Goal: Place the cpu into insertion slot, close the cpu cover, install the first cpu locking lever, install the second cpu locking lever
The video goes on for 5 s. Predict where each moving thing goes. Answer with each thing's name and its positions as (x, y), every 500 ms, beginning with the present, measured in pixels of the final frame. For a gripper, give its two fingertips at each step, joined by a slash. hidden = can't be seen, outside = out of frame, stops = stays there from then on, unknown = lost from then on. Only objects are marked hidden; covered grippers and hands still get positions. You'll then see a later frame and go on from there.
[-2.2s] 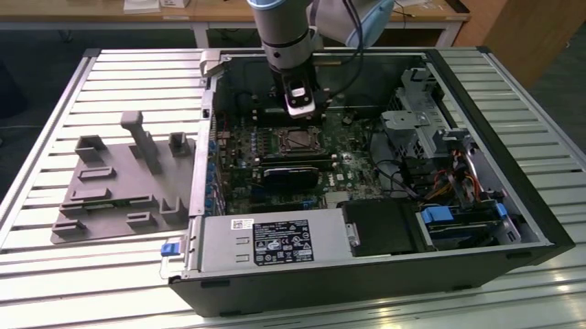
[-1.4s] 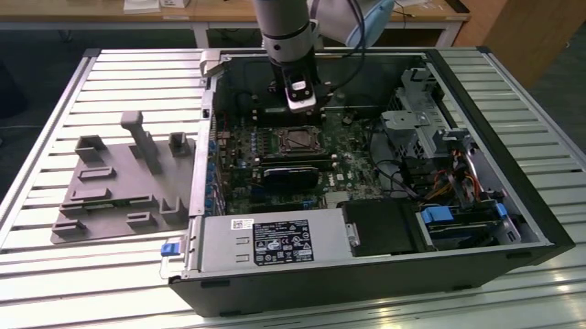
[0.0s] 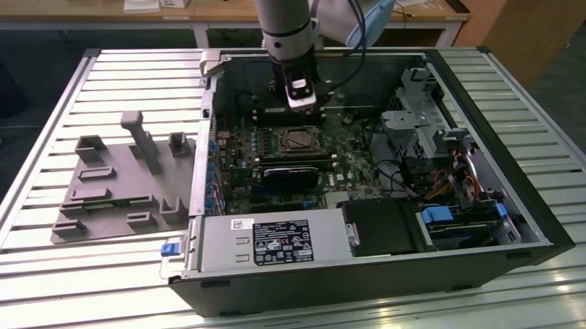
gripper: (305, 123)/(305, 123) (304, 126)/(304, 126) (304, 130)/(304, 130) (304, 133)/(304, 133) (304, 137)/(304, 137) stops

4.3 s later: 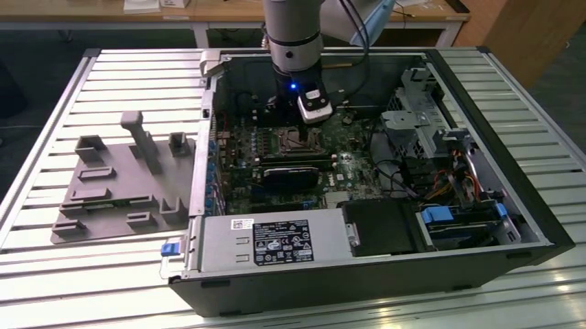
gripper: (304, 142)/(304, 142) (304, 141)/(304, 141) (303, 141)/(303, 141) (301, 140)/(301, 140) (302, 138)/(302, 138) (302, 134)/(302, 134) stops

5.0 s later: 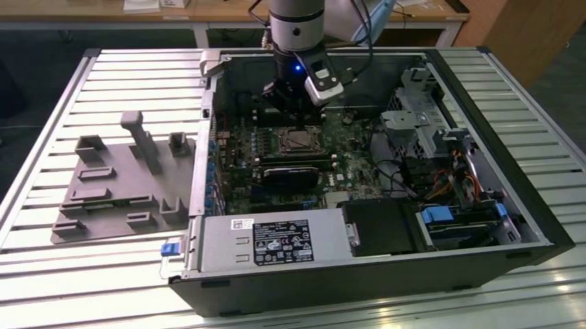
gripper: (301, 131)/(301, 131) (300, 132)/(300, 132) (300, 132)/(300, 132) (300, 133)/(300, 133) (301, 135)/(300, 135) (301, 137)/(301, 137) (301, 139)/(301, 139) (302, 142)/(302, 142) (302, 144)/(302, 144) stops

